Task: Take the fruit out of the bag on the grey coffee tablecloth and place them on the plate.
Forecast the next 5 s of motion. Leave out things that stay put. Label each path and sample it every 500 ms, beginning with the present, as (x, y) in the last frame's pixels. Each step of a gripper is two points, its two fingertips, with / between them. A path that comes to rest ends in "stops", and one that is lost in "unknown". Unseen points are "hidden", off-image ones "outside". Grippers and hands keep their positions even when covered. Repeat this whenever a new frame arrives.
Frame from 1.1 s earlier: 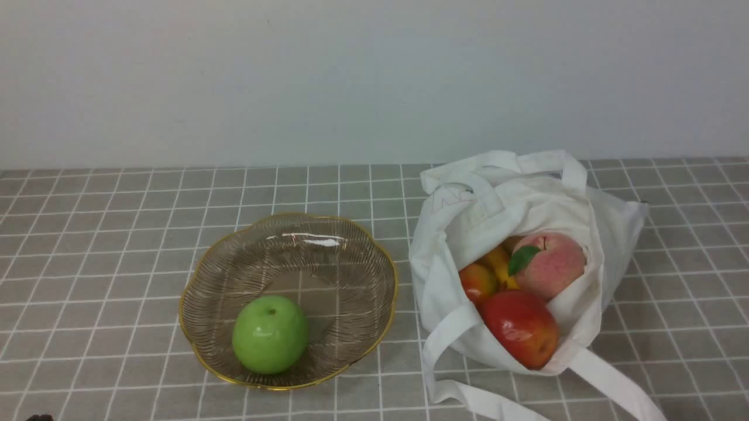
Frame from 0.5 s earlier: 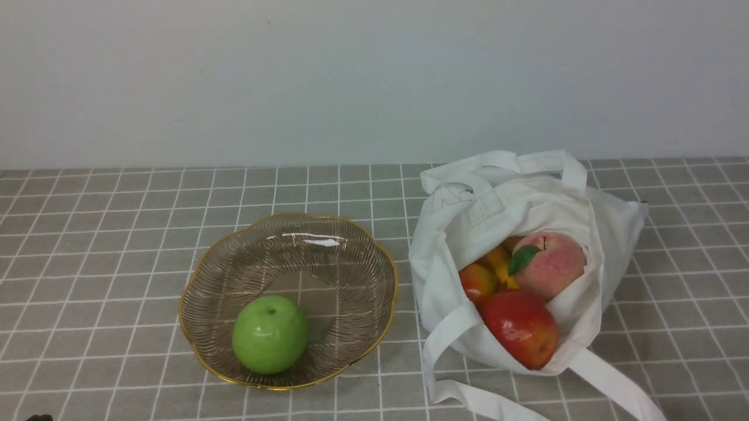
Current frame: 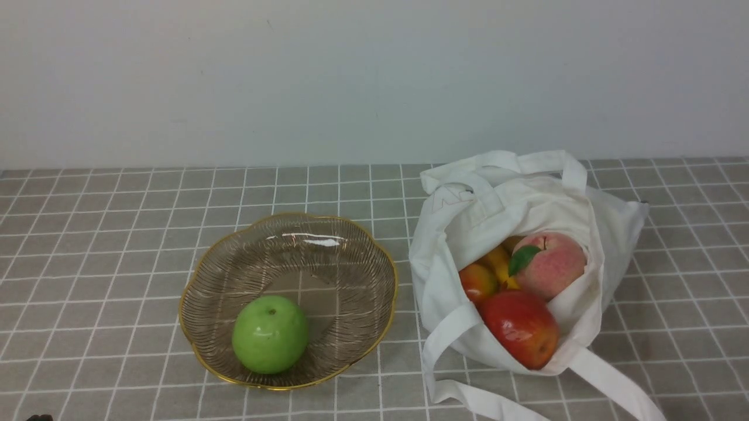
red apple: (520, 329) (520, 329) (520, 329) (520, 329) (524, 334) (528, 339) (538, 316) (452, 310) (366, 305) (341, 299) (323, 282)
robot's right gripper: outside outside outside (573, 281)/(573, 280) (500, 300)/(540, 282) (488, 324)/(544, 300) (504, 297)/(556, 276) (397, 175)/(451, 153) (320, 290)/(363, 260) (316, 289)/(366, 255) (494, 71)/(505, 65)

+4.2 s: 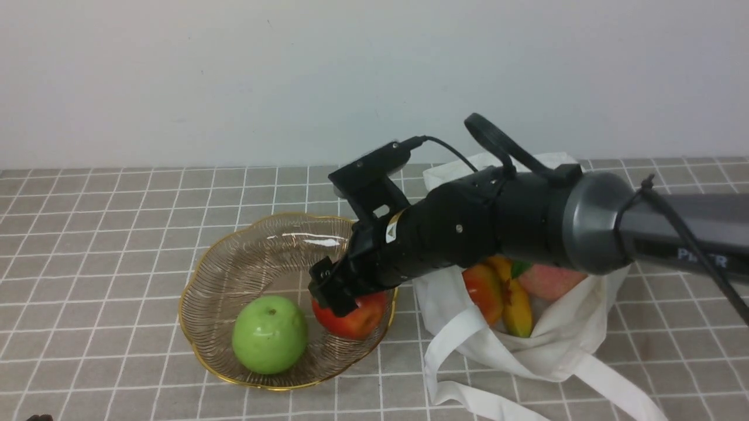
red apple: (350, 308) (332, 291) (315, 274) (302, 262) stops
robot's right gripper: (317, 291)/(365, 257) (334, 234)/(379, 201) outside outside outside outside outside outside stops

